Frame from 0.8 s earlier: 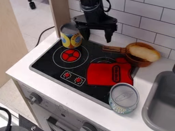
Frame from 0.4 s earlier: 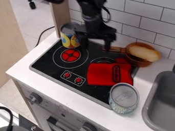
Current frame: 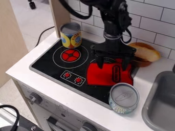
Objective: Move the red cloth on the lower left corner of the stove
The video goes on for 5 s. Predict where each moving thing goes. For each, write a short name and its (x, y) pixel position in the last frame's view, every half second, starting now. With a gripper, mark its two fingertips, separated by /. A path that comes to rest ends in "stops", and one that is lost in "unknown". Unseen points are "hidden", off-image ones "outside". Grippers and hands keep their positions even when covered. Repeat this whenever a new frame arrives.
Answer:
red cloth: (110, 74) (110, 74) (110, 74) (109, 73) (109, 73) (98, 73) (78, 71) (63, 66) (56, 63) (51, 61) (51, 61)
black robot gripper: (101, 68)/(124, 70) (100, 70)/(122, 72) (99, 73)/(121, 74) (103, 73)/(118, 74) (107, 73)/(114, 73) (98, 72)/(103, 73) (77, 67)/(81, 68) (60, 62)/(67, 63) (52, 60)/(63, 60) (44, 58)/(61, 58) (50, 54)/(71, 55)

